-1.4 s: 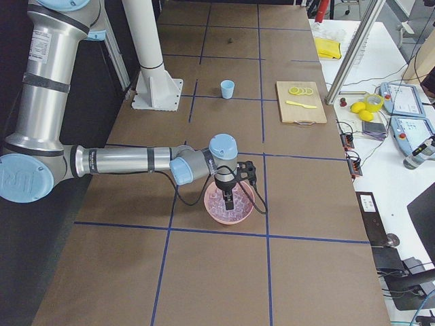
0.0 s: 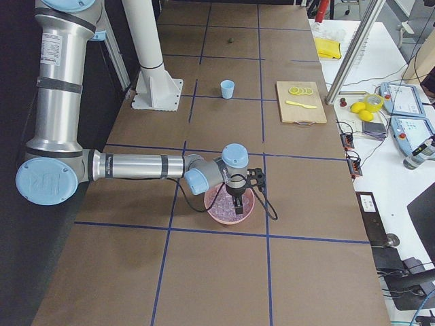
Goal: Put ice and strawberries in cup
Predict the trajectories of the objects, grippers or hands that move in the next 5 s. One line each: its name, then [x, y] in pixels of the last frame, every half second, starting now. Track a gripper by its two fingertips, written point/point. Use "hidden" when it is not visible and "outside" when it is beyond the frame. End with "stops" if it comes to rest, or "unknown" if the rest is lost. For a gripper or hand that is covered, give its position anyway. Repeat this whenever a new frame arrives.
clear ice cube: [237, 209] [237, 209] [237, 209] [237, 209] [240, 204] [244, 190] [253, 148] [250, 113] [240, 93] [233, 86] [228, 81]
left gripper: [239, 214]/[239, 206] [238, 215]/[237, 207] [237, 214]/[237, 208] [237, 211]/[237, 207] [240, 205]/[239, 202] [244, 192]/[244, 189] [253, 150]/[252, 147] [250, 114]/[250, 112] [240, 94]/[240, 92] [233, 88]/[233, 86] [227, 82]/[227, 80]

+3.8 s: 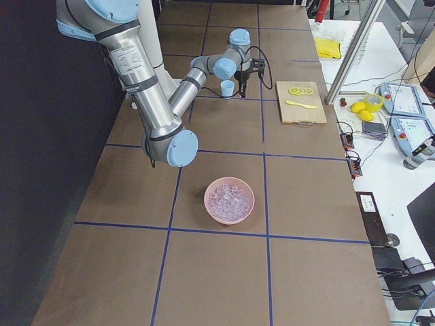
clear ice cube: [243, 96] [236, 89] [229, 82] hidden hidden hidden hidden hidden hidden hidden hidden
left gripper: [243, 97]/[243, 95] [236, 90]/[236, 88] [229, 84]/[229, 82] [226, 84]/[226, 80] [231, 88]/[231, 84] [239, 95]/[239, 90] [245, 129]/[248, 124] [249, 160]/[254, 155] [245, 179]/[252, 175] [243, 185]/[250, 181] [242, 190]/[248, 186]

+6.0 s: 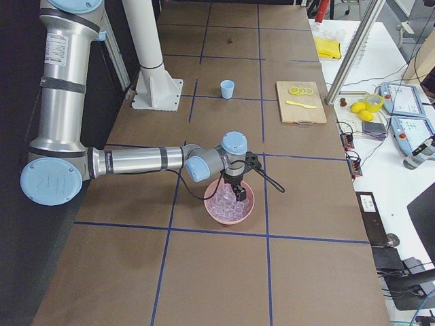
clear ice cube: [236, 202] [236, 202] [236, 201] [236, 197] [237, 192] [240, 174] [244, 143] [249, 112] [238, 92] [229, 79] [227, 80]
left gripper: [239, 201]/[245, 197] [236, 203]/[242, 199] [235, 203]/[240, 199] [235, 198]/[239, 195] [236, 194]/[239, 191] [239, 176]/[241, 174] [244, 145]/[245, 143] [249, 113]/[249, 111] [238, 93]/[238, 91] [229, 80]/[229, 78] [227, 81]/[227, 79]

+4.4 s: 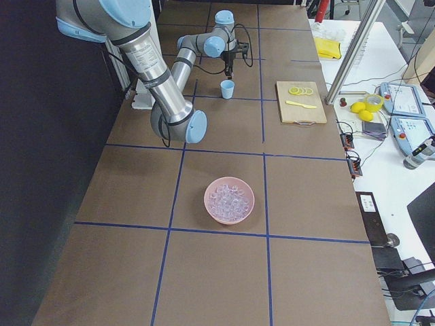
left gripper: [230, 79]/[230, 77] [228, 80]/[228, 78] [226, 82]/[226, 79] [229, 86]/[229, 81] [236, 91]/[236, 86] [242, 95]/[244, 91] [247, 114]/[250, 109] [251, 139]/[255, 133] [238, 175]/[242, 169] [233, 189]/[235, 183] [229, 200]/[230, 193]

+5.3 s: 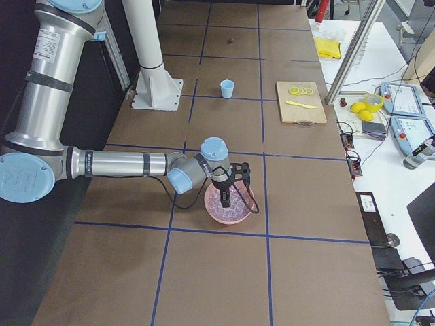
clear ice cube: [218, 211] [218, 211] [218, 211] [218, 211] [218, 211] [219, 206] [221, 199] [225, 172] [231, 128] [237, 84] [233, 82]
left gripper: [226, 207]/[226, 200] [223, 209]/[224, 202] [221, 211]/[221, 204] [219, 212]/[219, 206] [218, 213]/[219, 207] [219, 208]/[220, 203] [221, 201]/[222, 197] [225, 174]/[225, 171] [231, 129]/[231, 127] [237, 86]/[237, 83] [233, 83]/[233, 81]

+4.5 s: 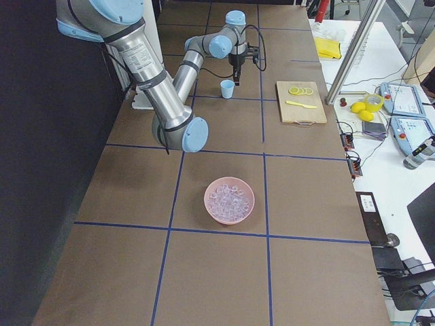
clear ice cube: [237, 84] [233, 82] [230, 79] [228, 78] hidden hidden hidden hidden hidden hidden hidden
left gripper: [237, 86]/[237, 84] [233, 83]/[233, 81] [230, 81]/[230, 79] [227, 80]/[227, 77] [232, 87]/[234, 82] [250, 105]/[253, 101] [267, 124]/[272, 119] [262, 172]/[268, 168] [253, 209]/[259, 204] [246, 220]/[251, 214] [241, 230]/[244, 223]

